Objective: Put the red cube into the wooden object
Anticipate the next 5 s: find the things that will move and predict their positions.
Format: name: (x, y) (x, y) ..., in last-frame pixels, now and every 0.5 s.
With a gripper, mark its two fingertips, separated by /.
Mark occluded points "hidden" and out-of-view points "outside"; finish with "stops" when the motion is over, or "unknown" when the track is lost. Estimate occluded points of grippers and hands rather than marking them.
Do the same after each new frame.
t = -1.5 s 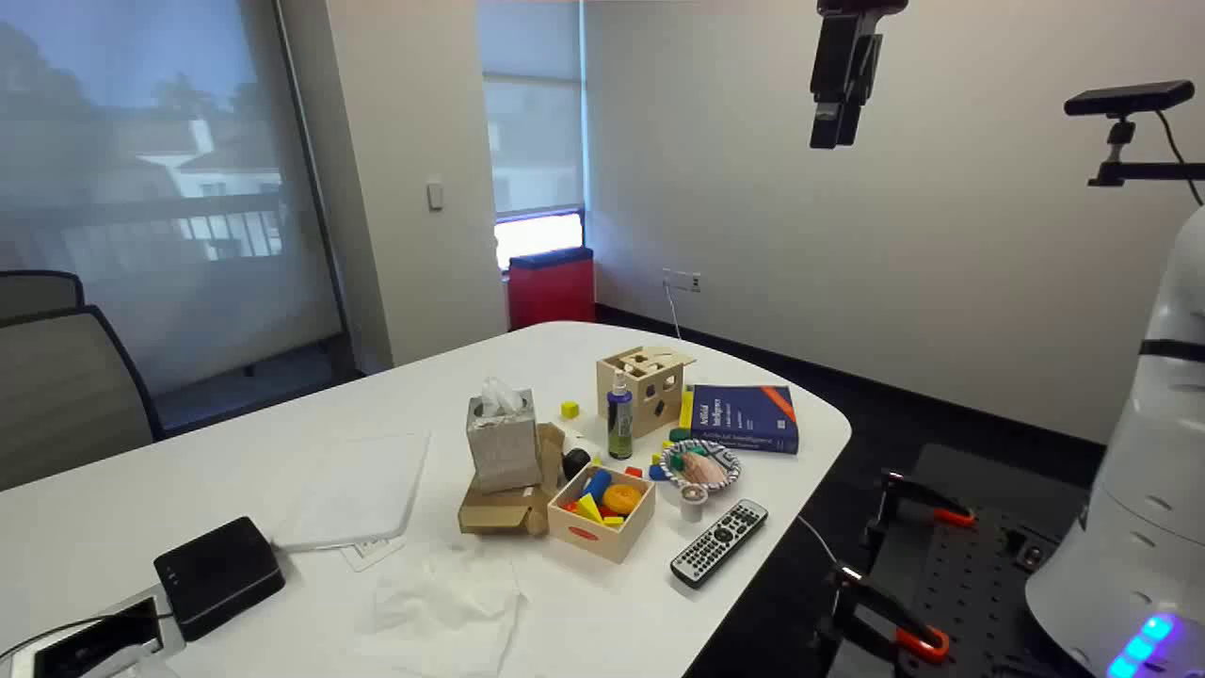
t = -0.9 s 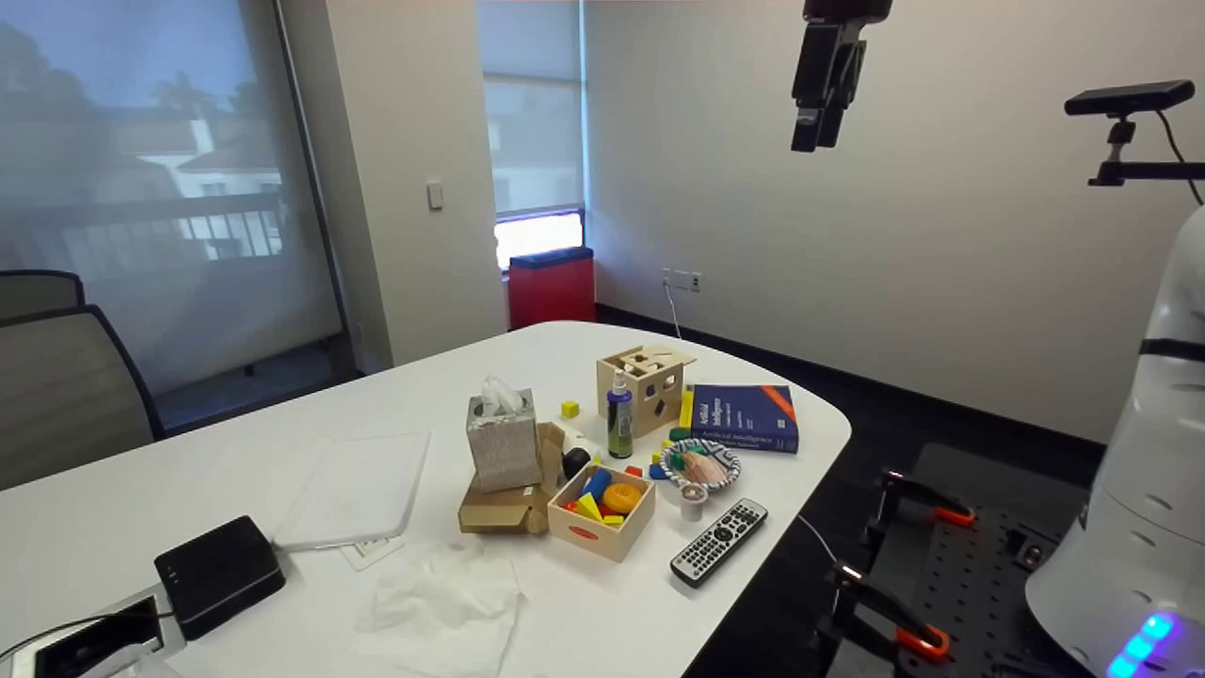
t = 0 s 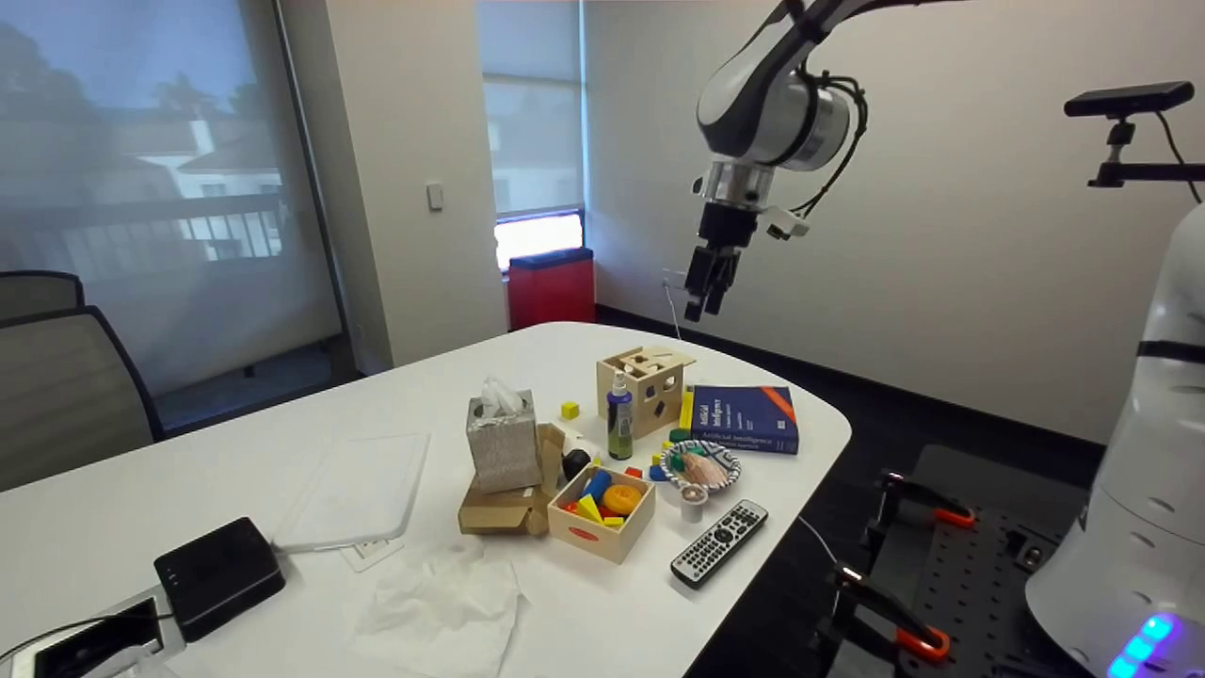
red cube: (633, 475) (633, 475) (633, 475) (633, 475) (633, 475) (633, 475) (633, 475) (633, 474) (633, 473) (635, 433) (645, 383)
gripper: (711, 311)/(693, 318) (683, 380)/(665, 393) (668, 407)/(651, 423) (659, 432)/(643, 450) (651, 448)/(636, 468) (642, 455)/(628, 476) (639, 458)/(625, 478) (635, 468)/(629, 477) (634, 470)/(628, 478) (636, 438)/(629, 444) (644, 352)/(636, 356)

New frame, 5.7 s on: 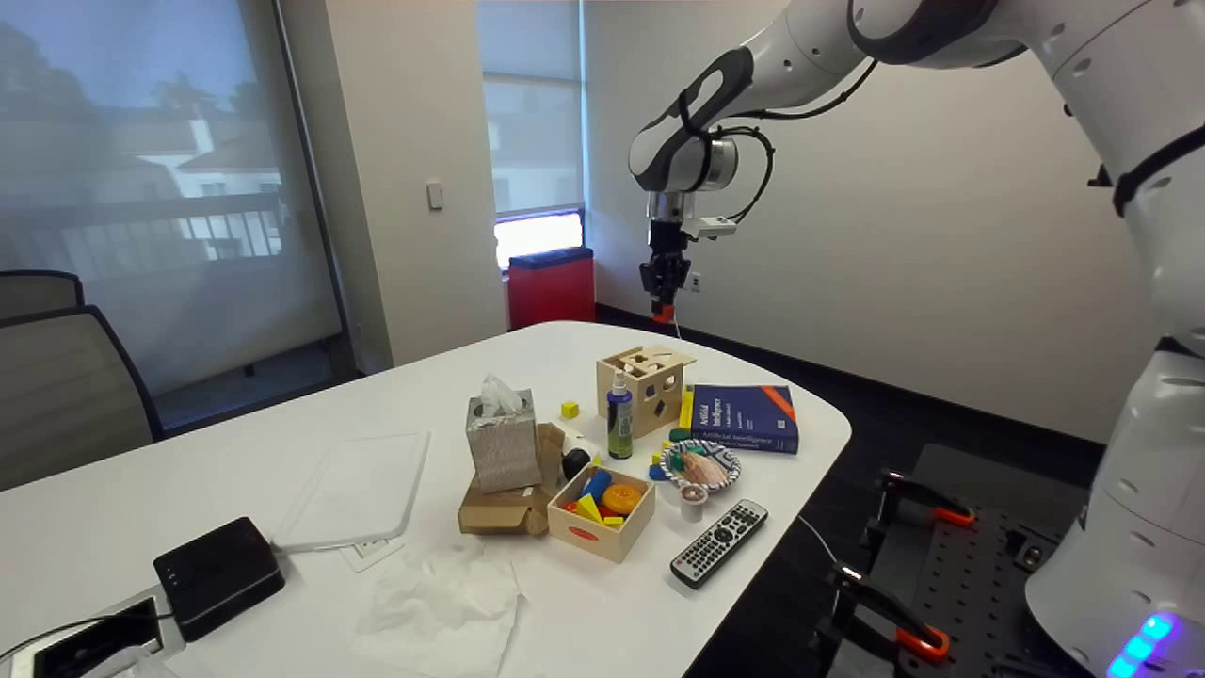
red cube: (663, 313) (661, 327) (661, 341) (659, 342) (658, 348) stops
gripper: (666, 310)/(657, 313) (664, 326)/(654, 329) (664, 339)/(655, 342) (662, 339)/(653, 343) (663, 347)/(653, 350) (662, 351)/(653, 354) stops

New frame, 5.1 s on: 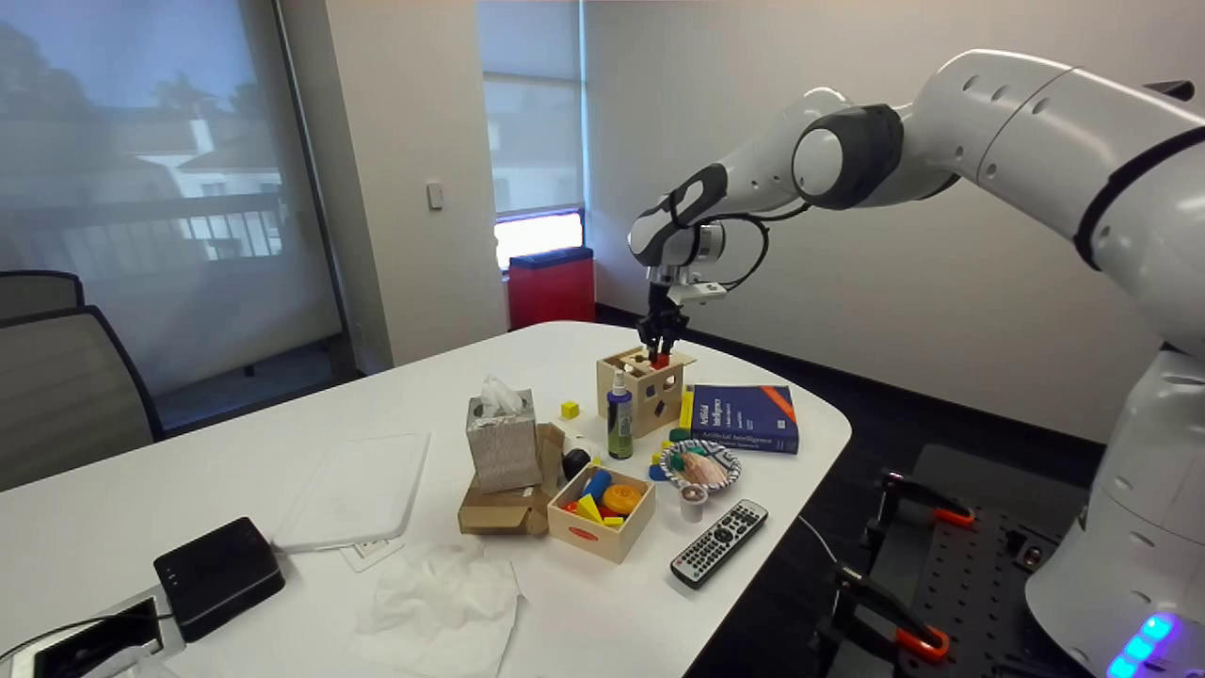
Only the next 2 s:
gripper: (664, 358)/(653, 361) (662, 362)/(652, 364) (661, 363)/(649, 365) (668, 355)/(641, 361) (658, 343)/(630, 350)

